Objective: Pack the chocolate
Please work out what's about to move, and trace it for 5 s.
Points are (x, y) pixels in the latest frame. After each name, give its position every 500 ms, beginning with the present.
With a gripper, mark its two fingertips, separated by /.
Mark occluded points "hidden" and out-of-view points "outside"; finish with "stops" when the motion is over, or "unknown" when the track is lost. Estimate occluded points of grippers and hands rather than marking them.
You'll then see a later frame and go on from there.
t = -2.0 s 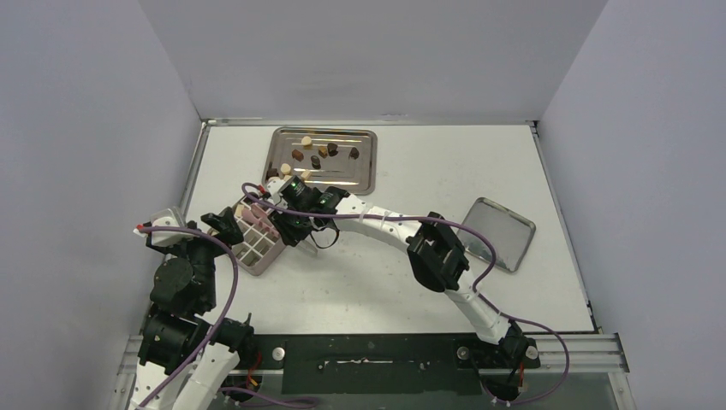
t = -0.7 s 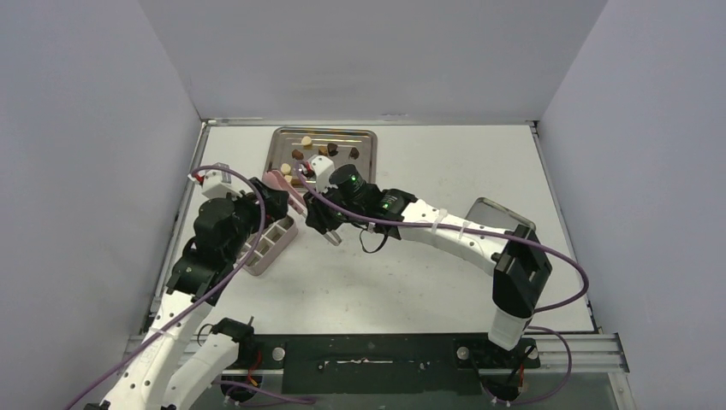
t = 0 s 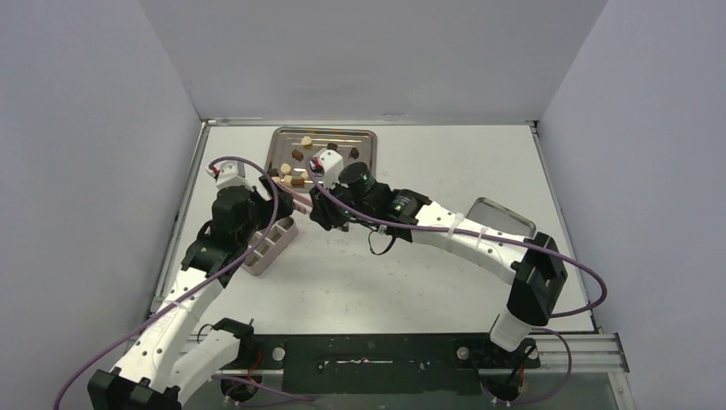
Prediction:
pink-tipped tongs: (309, 207) (324, 196) (344, 180) (351, 175) (357, 172) stops
left gripper: (282, 193)/(292, 208) (273, 195)/(282, 215) (261, 198)/(269, 225) (257, 201)/(265, 229) (255, 203)/(263, 233) (254, 205)/(262, 234) stops
right gripper: (314, 220)/(323, 208) (328, 209)/(338, 198) (347, 195)/(358, 184) (352, 187)/(364, 179) (355, 181)/(368, 175) (357, 178)/(370, 173) (357, 178)/(370, 173) (357, 179)/(369, 174) (356, 185)/(368, 177) stops

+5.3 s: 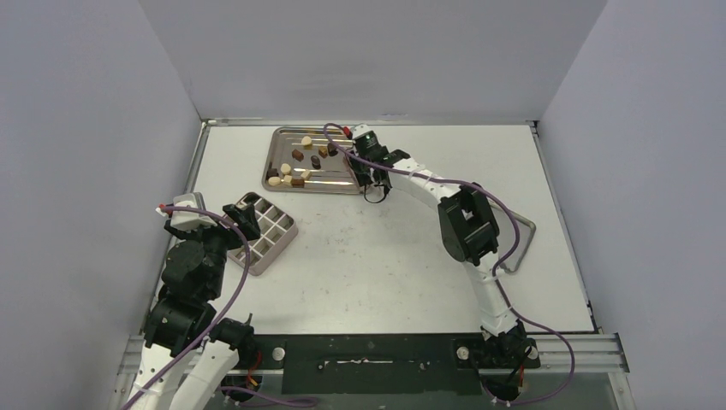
pink-tipped tongs: (361, 173) (357, 174) (352, 174) (351, 177) (351, 181) (349, 181) (348, 181) (345, 184) stops
right gripper: (360, 185)/(372, 178) (356, 187)/(368, 179) (352, 190)/(364, 181) (351, 192)/(363, 183) (352, 193)/(363, 184) (351, 194)/(362, 185) (350, 194)/(361, 185) (348, 198)/(359, 187) (347, 198)/(358, 188) stops

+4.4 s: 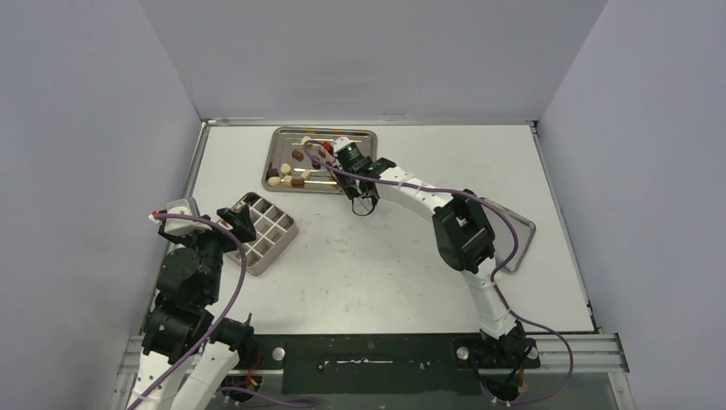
pink-tipped tongs: (343, 183) (340, 183) (338, 182) (335, 182) (334, 182) (336, 182) (330, 187) (307, 204) (279, 229) (277, 233) (276, 234)
right gripper: (346, 197)/(357, 187) (343, 197)/(354, 186) (339, 197)/(351, 186) (336, 196)/(347, 186) (335, 194)/(346, 185) (337, 195)/(348, 185) (331, 198)/(342, 189) (309, 215)/(319, 205) (284, 242)/(293, 230) (282, 246)/(291, 235) (280, 249)/(289, 237)

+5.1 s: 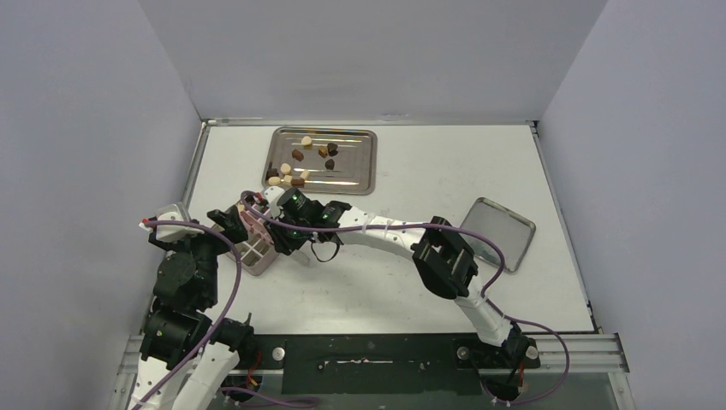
pink-tipped tongs: (276, 234) (276, 234) (289, 219) (303, 203) (289, 211) (284, 211) (287, 211) (295, 207) (320, 183) (329, 181) (331, 181)
left gripper: (236, 206)/(247, 238) (236, 206)/(247, 238) (254, 202)/(258, 230) (275, 197)/(271, 222) (286, 189)/(279, 213) (288, 193)/(276, 218) (288, 197)/(278, 224) (285, 200)/(277, 228) (270, 196)/(266, 225) (255, 200)/(258, 230) (245, 206)/(252, 237)
right gripper: (280, 249)/(289, 237) (280, 249)/(289, 237) (295, 236)/(305, 225) (310, 222)/(322, 213) (297, 229)/(308, 219) (294, 231)/(305, 222) (298, 233)/(309, 223) (306, 230)/(317, 218) (329, 207)/(341, 195) (336, 199)/(346, 186) (337, 195)/(346, 182)

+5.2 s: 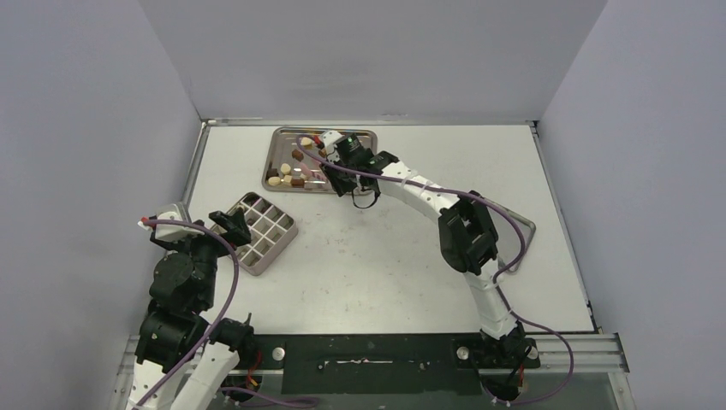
white chocolate: (305, 174) (305, 174) (305, 174) (306, 175) (306, 176) (305, 172) (305, 168) (304, 164) (305, 161) (305, 157) hidden

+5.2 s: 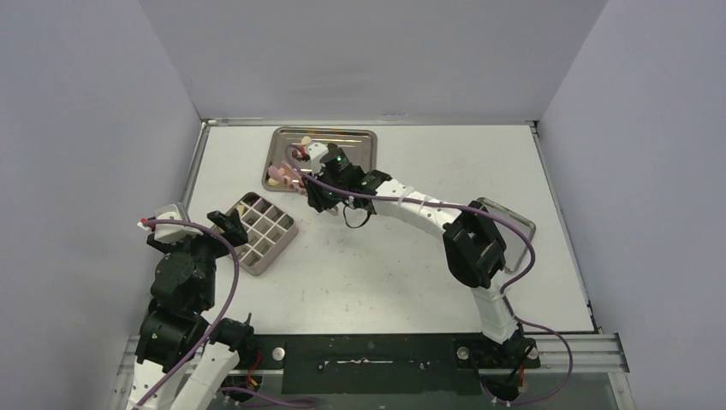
pink-tipped tongs: (304, 191) (272, 227) (268, 248) (268, 251) (268, 250) (287, 210) (314, 183) stops
right gripper: (313, 208)/(322, 196) (280, 242)/(289, 229) (272, 260)/(280, 247) (271, 263)/(279, 250) (271, 262)/(279, 249) (298, 226)/(307, 212) (317, 202)/(328, 192) (319, 207)/(330, 198) stops

